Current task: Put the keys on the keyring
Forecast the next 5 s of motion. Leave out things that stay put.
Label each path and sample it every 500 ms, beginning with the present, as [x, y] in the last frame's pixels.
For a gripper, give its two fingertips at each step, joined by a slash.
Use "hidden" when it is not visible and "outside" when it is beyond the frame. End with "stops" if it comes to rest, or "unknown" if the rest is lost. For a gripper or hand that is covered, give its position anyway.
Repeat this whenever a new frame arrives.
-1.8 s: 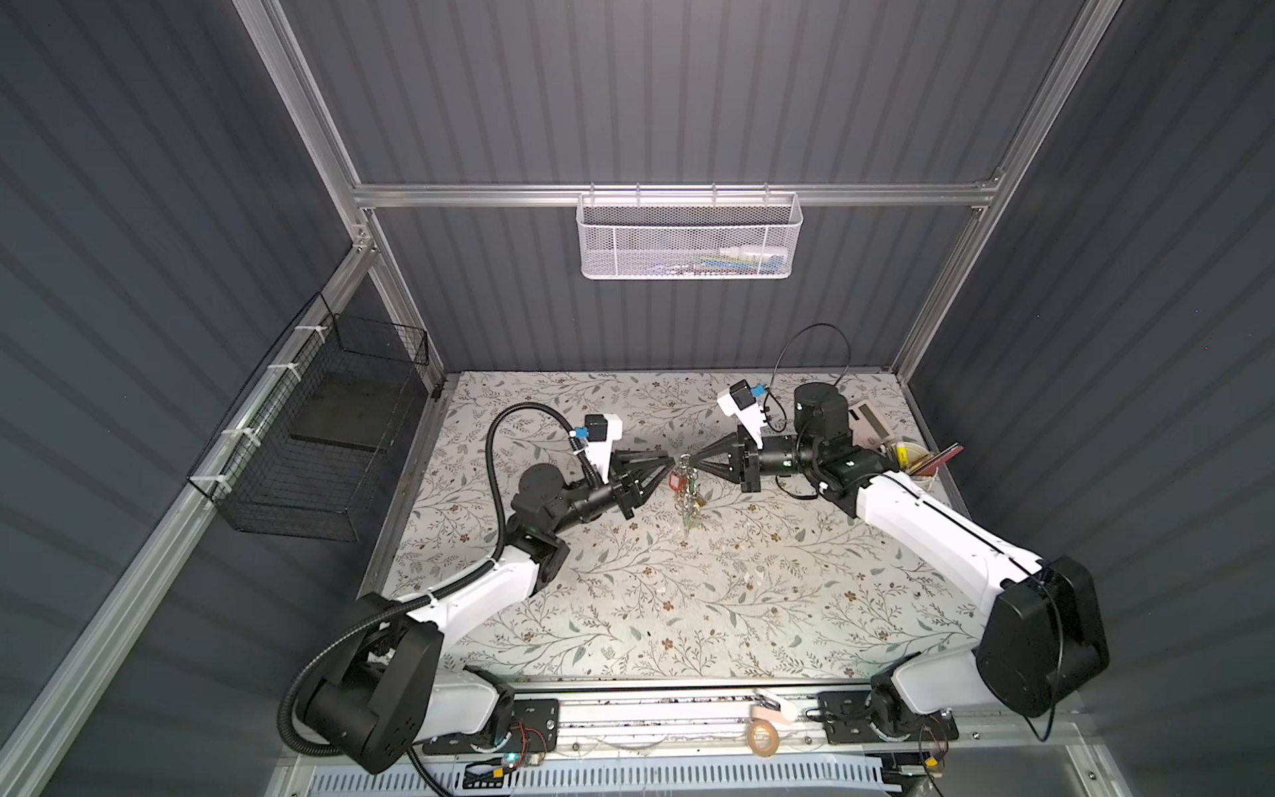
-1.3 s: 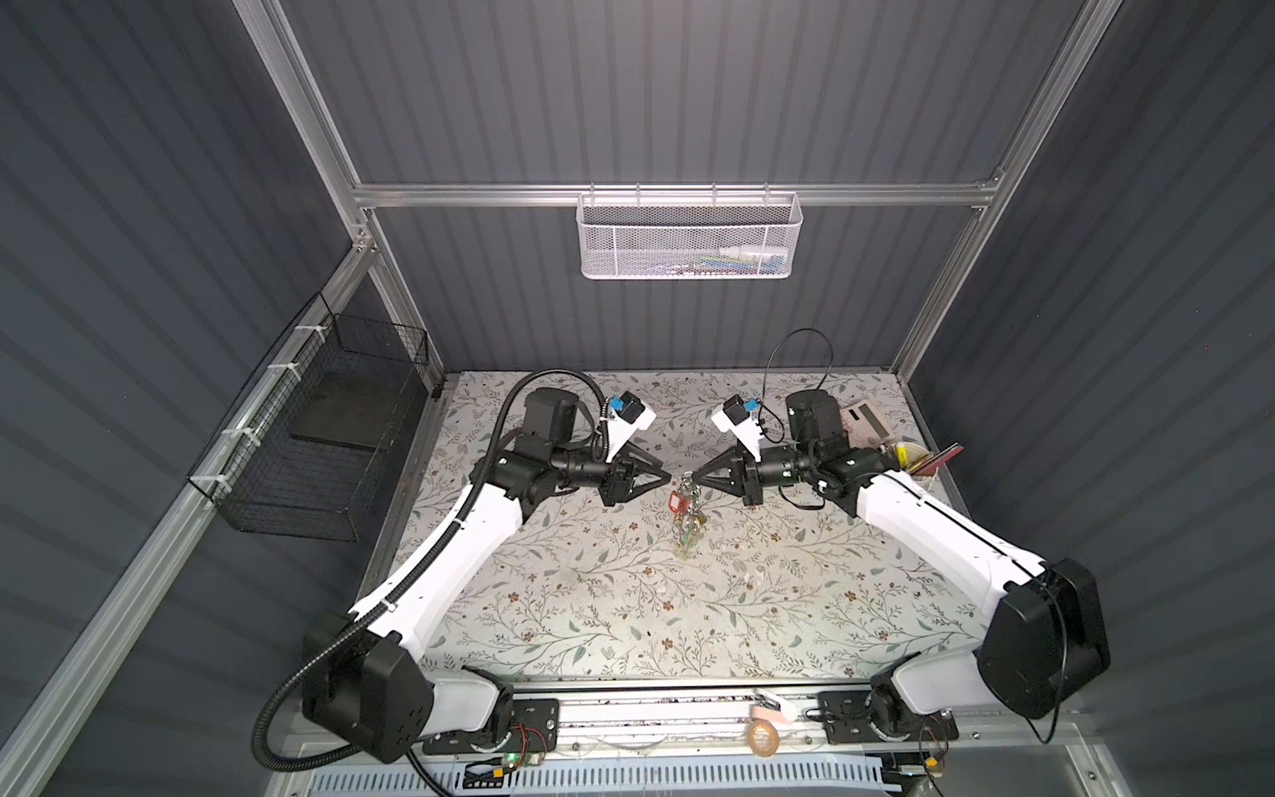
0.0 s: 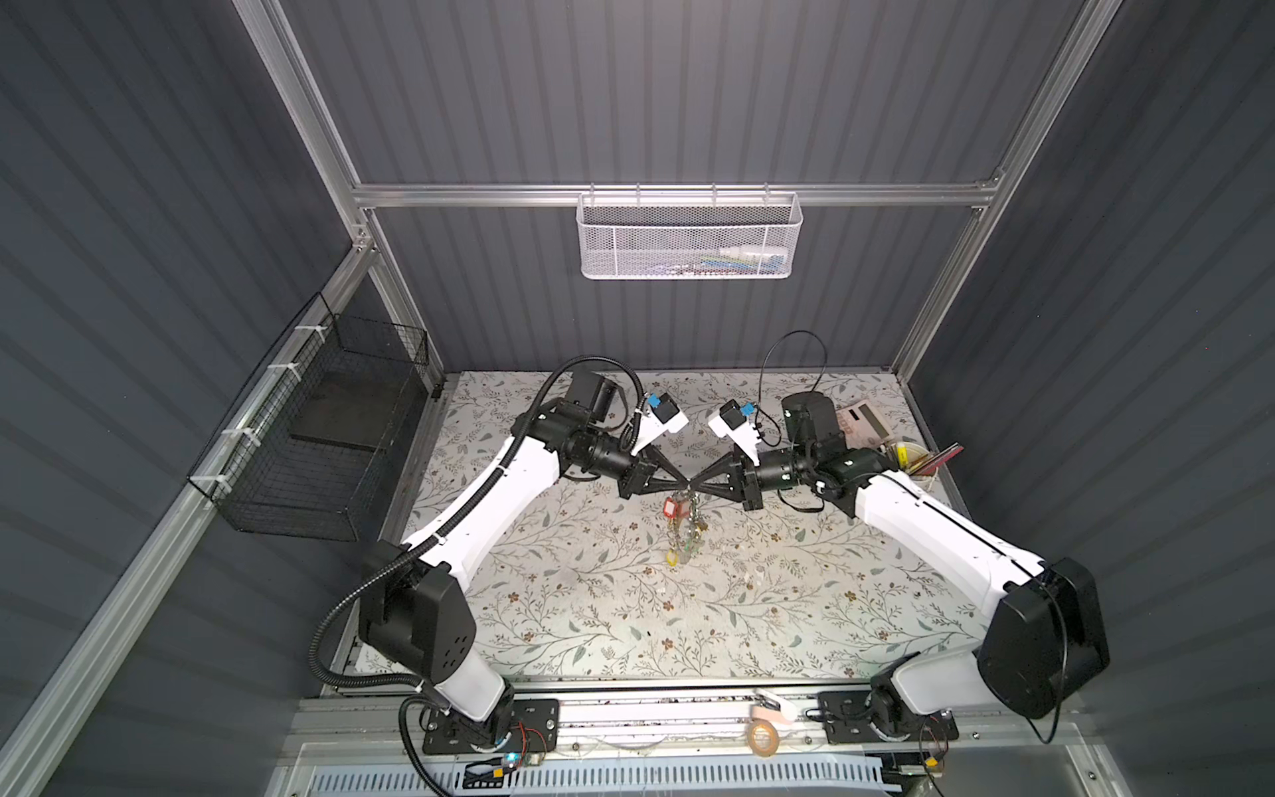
large metal keyring with colored tags: [683, 524] [687, 528] [692, 513] [681, 506] [677, 498] [666, 494] [676, 497] [685, 503] stops
key with yellow tag: [673, 554] [689, 552] [698, 534] [677, 532] [683, 518] [668, 511] [673, 520] [693, 518] [697, 521] [691, 537] [673, 537]
robot's left gripper: [687, 485]/[687, 485] [686, 495]/[687, 495] [687, 480]/[687, 480] [679, 467]/[679, 467] [674, 466]/[675, 466] [673, 455]/[673, 455] [676, 451]/[676, 451] [681, 461]/[681, 461] stops
robot's right gripper: [690, 484]/[690, 484] [696, 478]/[698, 467] [695, 476]/[697, 463] [691, 479]/[692, 469] [683, 477]/[683, 472] [675, 470]/[675, 465] [676, 468]/[676, 460] [718, 455]/[719, 444] [698, 464]/[698, 457] stops

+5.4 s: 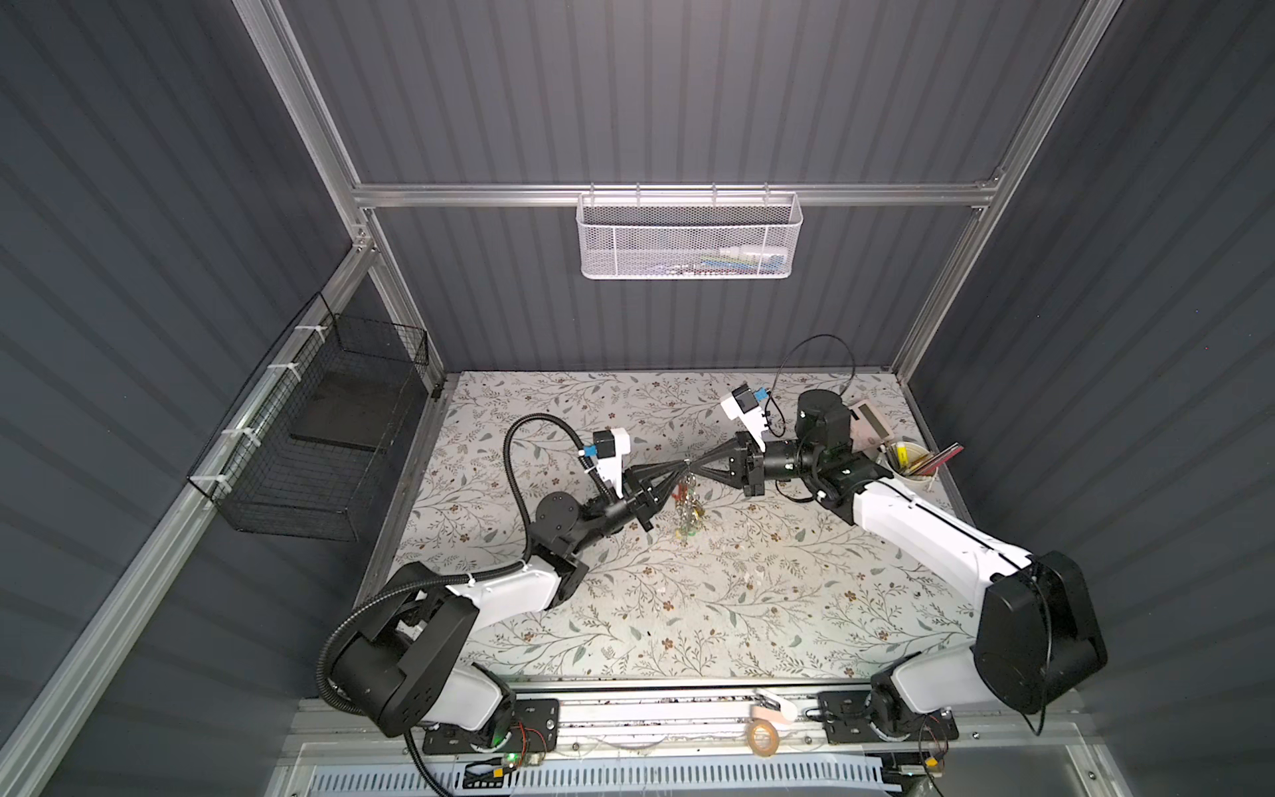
large metal keyring with colored tags: [687, 502] [689, 496] [679, 516] [683, 524] [683, 526] [683, 524] [677, 507] [661, 498] [664, 500] [673, 505] [675, 510]
key with yellow tag: [695, 516] [691, 514] [673, 564] [679, 552] [676, 554] [677, 550] [674, 538] [668, 512] [666, 517] [667, 532] [666, 543]
robot's left gripper: [684, 463]/[684, 464] [676, 464]/[679, 468] [672, 458]/[680, 474] [679, 484]/[682, 494] [684, 489]/[684, 491] [681, 489]/[681, 489] [677, 472]/[677, 472] stops

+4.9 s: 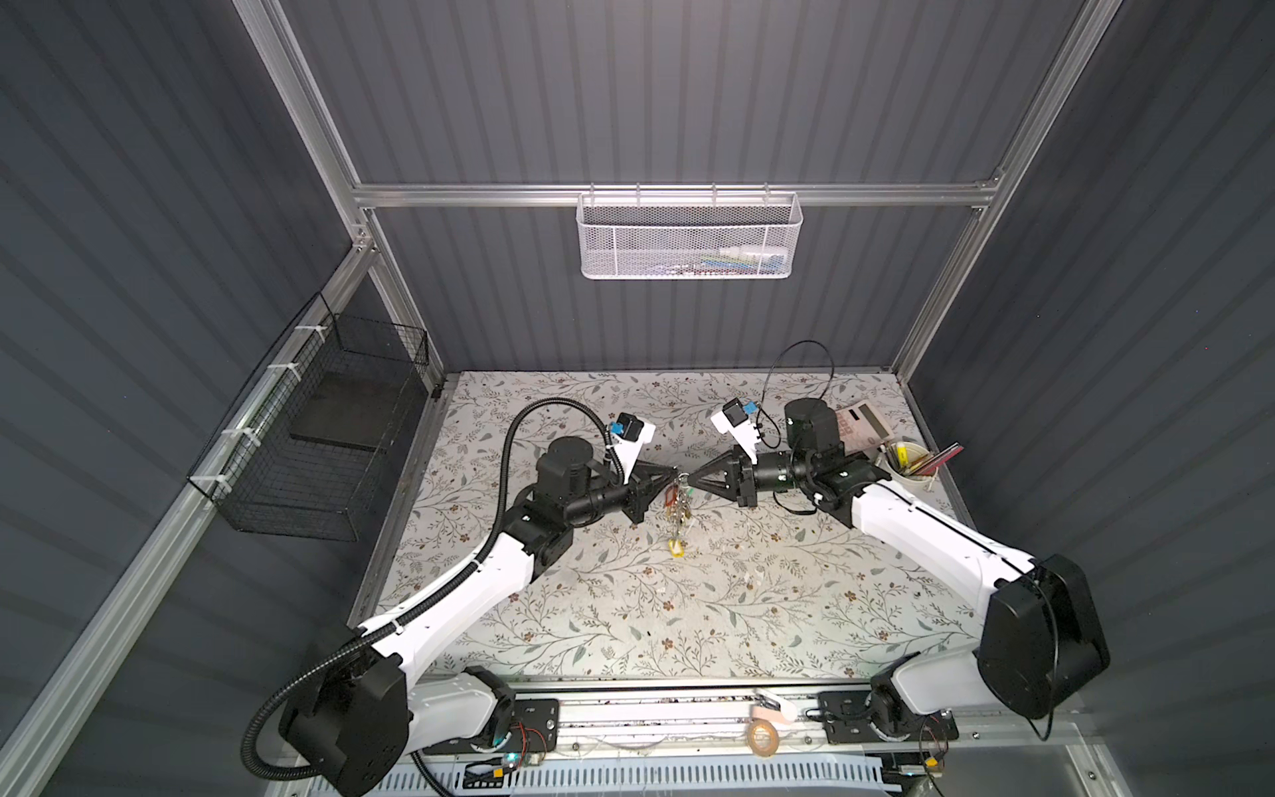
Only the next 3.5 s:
large metal keyring with colored tags: [677, 510] [677, 503] [688, 478] [680, 498] [670, 520] stops
key with yellow tag: [675, 546] [657, 530] [685, 494] [703, 474] stops
robot's left gripper: [675, 471]/[675, 471] [668, 459]/[668, 460] [680, 446]/[680, 446] [646, 497]/[663, 502] [527, 464]/[576, 452] [470, 494]/[517, 478] [487, 490]/[534, 482] [483, 489]/[530, 481]
robot's right gripper: [689, 480]/[689, 477] [702, 473]/[712, 459] [733, 454]/[752, 447] [744, 458]/[767, 453] [806, 439]/[853, 445] [852, 467]/[903, 482] stops

